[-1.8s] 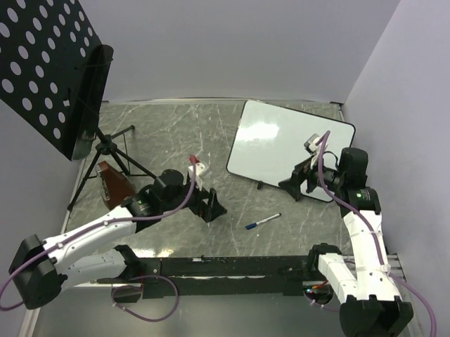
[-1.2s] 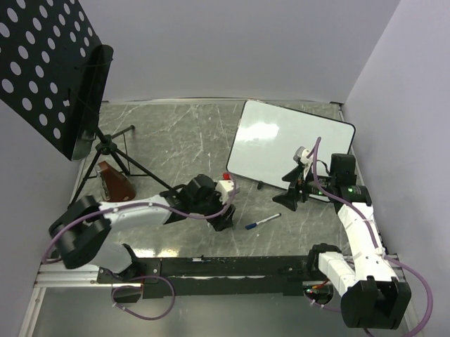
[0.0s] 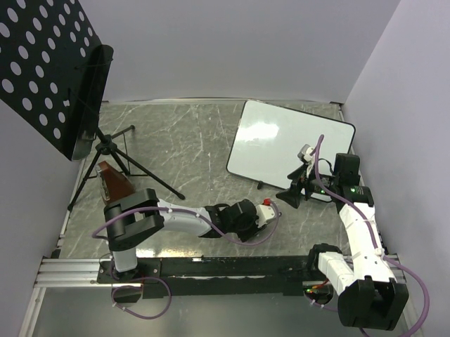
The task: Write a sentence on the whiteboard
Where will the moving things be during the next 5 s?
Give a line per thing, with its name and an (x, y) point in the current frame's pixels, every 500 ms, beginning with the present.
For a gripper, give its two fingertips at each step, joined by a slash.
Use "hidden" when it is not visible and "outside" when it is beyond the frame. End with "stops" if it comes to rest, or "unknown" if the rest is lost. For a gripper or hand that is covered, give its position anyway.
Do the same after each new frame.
white marker: (265, 220) (266, 222) (254, 210) (252, 205) (250, 200) (249, 198) (248, 200) stops
robot's left gripper: (254, 228)/(257, 234) (254, 228)/(254, 228) (239, 215)/(239, 215) (233, 203)/(233, 203) (231, 204)/(231, 204) (233, 205)/(233, 205) (237, 207)/(237, 207) stops
robot's right gripper: (276, 194)/(287, 176) (276, 194)/(287, 176) (276, 198)/(285, 181) (263, 209)/(266, 191) (259, 206)/(263, 189) (256, 206)/(259, 194) (251, 208)/(251, 202) (250, 209)/(250, 207) (250, 212)/(250, 206) stops

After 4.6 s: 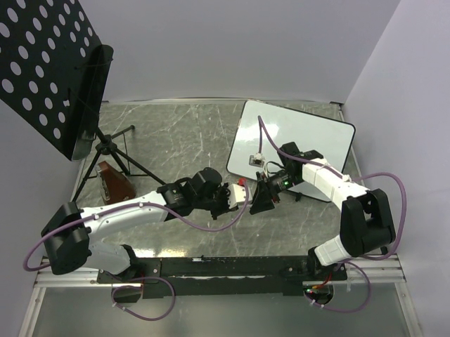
robot's left gripper: (235, 208)/(235, 208) (236, 209)/(236, 209) (231, 198)/(234, 211) (219, 189)/(230, 213) (230, 193)/(237, 215) (237, 210)/(237, 211) stops

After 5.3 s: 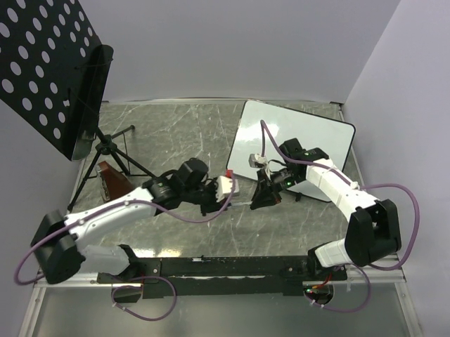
white marker: (247, 203) (263, 186) (276, 173) (277, 172) (279, 172) stops
blue marker cap: (226, 205) hidden hidden hidden hidden (218, 216) stops
black-framed whiteboard: (290, 150) (290, 150) (290, 150) (290, 150) (290, 150) (290, 150) (290, 150) (290, 150) (289, 150) (284, 151) (281, 152)
robot's left gripper: (227, 205)/(227, 206) (210, 199)/(211, 200) (219, 211)/(220, 211) (214, 212)/(220, 213) (208, 175)/(229, 178) (222, 128)/(236, 132) (231, 133)/(238, 134) (239, 137)/(241, 137) (242, 142)/(242, 142) (233, 151)/(233, 151) (226, 156)/(226, 156)
robot's right gripper: (250, 208)/(250, 206) (264, 196)/(265, 194) (278, 177)/(279, 176) (278, 177)/(279, 176) (279, 178)/(280, 177) (283, 177)/(284, 176) stops

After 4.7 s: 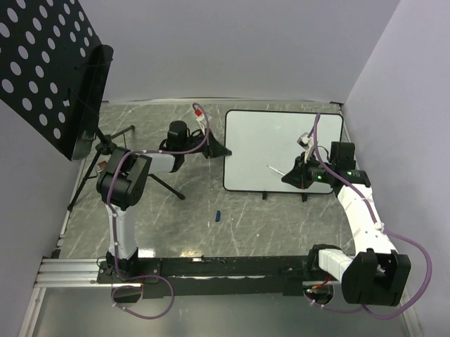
white marker: (282, 173) (282, 173) (282, 173) (282, 173) (282, 173) (283, 173) (287, 164) (286, 162) (280, 161) (274, 160) (268, 159)
robot's left gripper: (230, 152)/(230, 152) (227, 156)/(227, 156) (232, 159)/(232, 159) (221, 150)/(228, 152) (218, 145)/(231, 149) (207, 135)/(222, 138) (193, 131)/(212, 136) (177, 146)/(197, 154) (176, 146)/(196, 155) stops
robot's right gripper: (282, 178)/(284, 177) (282, 178)/(283, 177) (282, 178)/(283, 177) (282, 178)/(283, 177) (282, 178)/(284, 177) (283, 177)/(285, 176) (289, 167)/(290, 166) (291, 167)/(292, 166) (280, 166)/(281, 164) (273, 165)/(274, 163) (270, 163)/(271, 161)

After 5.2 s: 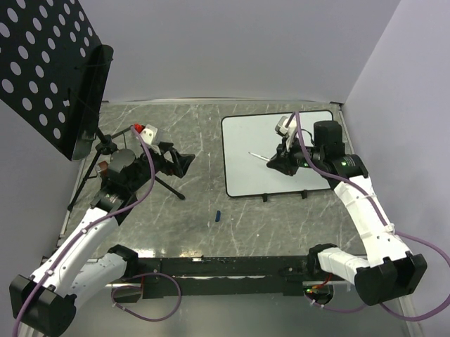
white marker: (265, 159) (256, 156) (256, 146) (257, 141) (248, 146) (246, 146) (245, 145) (244, 145) (244, 145) (244, 143) (243, 140)
robot's right gripper: (267, 163)/(268, 162) (258, 160)/(260, 159) (258, 150)/(259, 148) (260, 144)/(261, 143) (247, 151)/(248, 149) (247, 148)/(248, 147) (244, 148)/(246, 147) (243, 150)/(245, 149) (244, 149)/(245, 147) (244, 146)/(245, 144) (244, 143)/(245, 142)

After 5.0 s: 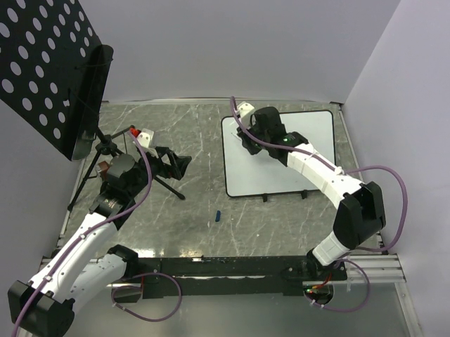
white marker: (243, 140) (243, 136) (244, 136) (244, 136) (244, 136) (245, 141) (247, 147) (248, 145) (257, 140) (255, 144) (255, 145)
robot's left gripper: (169, 148)/(190, 156) (169, 148)/(190, 156) (169, 148)/(190, 156) (169, 148)/(190, 156) (169, 148)/(190, 156) (169, 148)/(190, 156) (169, 148)/(190, 156) (180, 151)/(199, 159) (209, 159)/(222, 161) (221, 158)/(227, 159) (229, 153)/(230, 154)
robot's right gripper: (244, 144)/(245, 142) (243, 140)/(245, 138) (244, 139)/(245, 138) (244, 140)/(245, 138) (244, 140)/(245, 139) (245, 144)/(247, 143) (247, 150)/(248, 149) (248, 147)/(249, 146) (257, 144)/(259, 143) (255, 149)/(257, 147) (255, 149)/(256, 148)

